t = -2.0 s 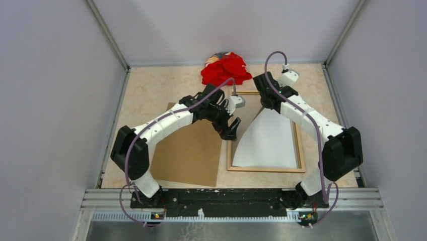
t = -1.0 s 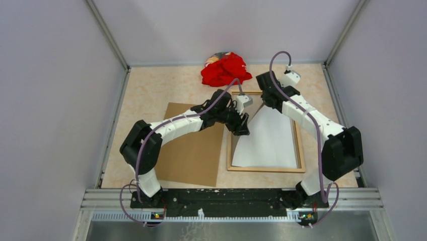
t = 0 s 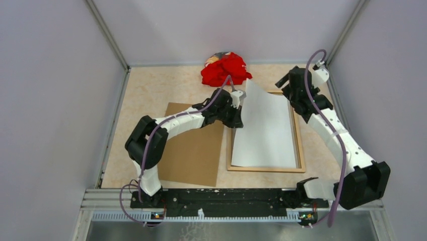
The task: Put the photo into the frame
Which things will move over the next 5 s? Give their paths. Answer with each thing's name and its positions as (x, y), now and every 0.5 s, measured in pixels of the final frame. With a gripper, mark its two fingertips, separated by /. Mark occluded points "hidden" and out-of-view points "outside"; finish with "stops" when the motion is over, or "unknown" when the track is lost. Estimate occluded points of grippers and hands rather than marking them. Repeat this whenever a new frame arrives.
white photo sheet: (264, 128) (264, 128) (264, 127) (263, 125) (261, 123) (255, 118) (227, 104) (223, 101) (223, 80) (225, 85) (225, 85)
robot's left gripper: (242, 126)/(243, 126) (243, 128)/(243, 128) (242, 128)/(242, 128) (246, 125)/(246, 125) (239, 126)/(239, 126) (239, 111)/(239, 111) (219, 94)/(219, 94) (217, 79)/(217, 79) (212, 70)/(212, 70) (207, 79)/(207, 79) (202, 87)/(202, 87)
robot's right gripper: (283, 81)/(295, 94) (296, 95)/(309, 109) (298, 101)/(310, 114) (301, 101)/(314, 114) (303, 101)/(316, 115) (285, 99)/(298, 110) (267, 99)/(274, 107) (250, 99)/(254, 109) (246, 87)/(241, 100) (252, 76)/(242, 88) (259, 68)/(252, 76)

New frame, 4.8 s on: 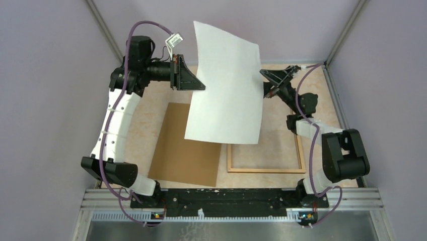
white photo sheet: (225, 85) (224, 85) (223, 85) (237, 97) (252, 120) (263, 126) (264, 125) (262, 126) (263, 127) stops
robot's left gripper: (205, 86)/(205, 86) (191, 82)/(191, 82) (189, 84)/(189, 84) (183, 87)/(191, 89) (175, 98)/(187, 101) (175, 100)/(187, 104) stops
robot's right gripper: (260, 70)/(250, 80) (262, 71)/(258, 75) (260, 73)/(258, 75) (261, 75)/(261, 75) (272, 109)/(272, 109) (283, 107)/(283, 108) (284, 108)/(284, 108) (281, 109)/(281, 109) (277, 108)/(277, 109) (273, 109)/(287, 113) (281, 112)/(300, 116)

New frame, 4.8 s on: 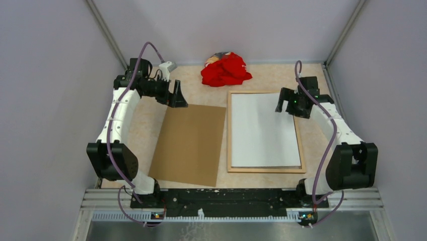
brown backing board: (189, 144) (189, 144) (189, 144) (189, 144) (189, 144) (184, 142) (179, 137) (167, 128) (169, 127) (177, 130) (188, 109)
robot's left gripper: (175, 100)/(187, 105) (172, 102)/(185, 106) (147, 117)/(156, 119) (145, 133)/(153, 135) (147, 133)/(154, 135) (149, 131)/(154, 133) (145, 127)/(151, 129) (144, 126)/(150, 128) (154, 129)/(159, 131) (153, 125)/(162, 128) (159, 94)/(171, 110)
robot's right gripper: (277, 111)/(295, 115) (273, 108)/(293, 112) (209, 125)/(226, 125) (204, 138)/(223, 139) (205, 143)/(224, 145) (197, 140)/(214, 143) (193, 131)/(207, 137) (179, 112)/(184, 119) (175, 113)/(179, 120) (191, 126)/(192, 126) (208, 103)/(209, 103)

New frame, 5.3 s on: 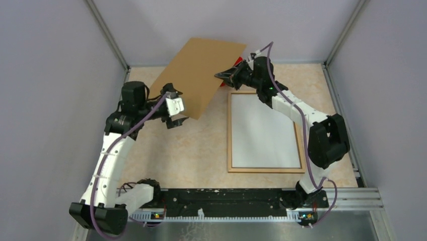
brown backing board: (197, 77) (196, 78) (191, 80) (191, 86) (199, 98) (198, 112) (193, 114) (207, 97) (227, 76) (266, 94) (272, 117)
robot's left gripper: (182, 94)/(188, 116) (176, 103)/(180, 123) (178, 100)/(179, 106) (179, 102)/(179, 102) (183, 105)/(183, 105) (182, 116)/(182, 116) (180, 115)/(180, 115) (169, 74)/(181, 100) (153, 46)/(175, 69) (178, 75)/(192, 92) (183, 85)/(195, 101)
robot's right gripper: (215, 76)/(215, 76) (219, 78)/(219, 78) (214, 80)/(214, 80) (212, 80)/(222, 90) (243, 107)/(254, 82) (222, 124)/(224, 103) (217, 114)/(217, 111) (213, 105)/(213, 105) (236, 61)/(236, 61) (287, 76)/(287, 77) (289, 97)/(289, 97)

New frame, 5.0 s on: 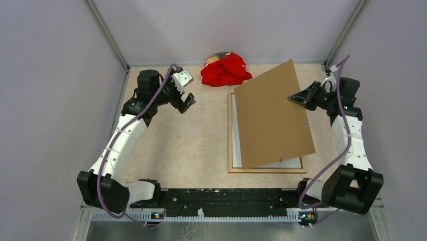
white photo sheet: (264, 130) (264, 130) (264, 130) (264, 130) (263, 130) (256, 133) (245, 138) hidden hidden hidden hidden
brown backing board: (272, 118) (270, 124) (268, 124) (266, 124) (264, 123) (255, 127) (244, 133) (244, 135) stops
wooden picture frame: (265, 132) (265, 132) (265, 132) (264, 132) (264, 131) (256, 134) (245, 138) stops
robot's left gripper: (183, 85)/(195, 101) (183, 88)/(195, 103) (183, 89)/(195, 105) (183, 90)/(194, 106) (183, 90)/(194, 106) (183, 91)/(194, 107) (183, 94)/(194, 109) (183, 98)/(194, 113) (183, 100)/(194, 115) (189, 117)/(197, 129) (200, 127)/(205, 132)
robot's right gripper: (289, 98)/(289, 98) (286, 106)/(286, 106) (286, 105)/(286, 105) (285, 104)/(285, 104) (283, 106)/(283, 107) (274, 111)/(274, 111) (259, 117)/(262, 120) (258, 115)/(272, 121) (260, 113)/(277, 118) (245, 118)/(257, 123) (222, 138)/(232, 140)

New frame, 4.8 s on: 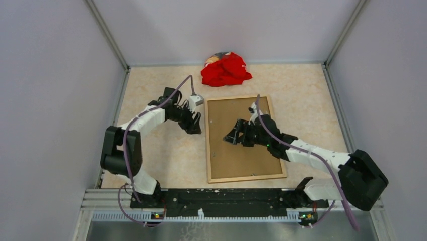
robot's left gripper: (195, 125)/(201, 132) (203, 130)/(206, 133) (205, 137)/(207, 138) (206, 138)/(207, 138) (206, 138)/(207, 138) (206, 138)/(207, 138) (205, 138)/(207, 139) (205, 138)/(207, 138) (206, 134)/(207, 134) (207, 127)/(208, 127) (207, 127)/(208, 127)
robot's right gripper: (224, 137)/(235, 139) (215, 148)/(225, 148) (211, 153)/(220, 152) (208, 155)/(215, 154) (207, 155)/(213, 155) (206, 155)/(212, 154) (205, 154)/(211, 153) (210, 149)/(217, 148) (211, 137)/(218, 137) (210, 120)/(217, 121) (208, 120)/(214, 120)

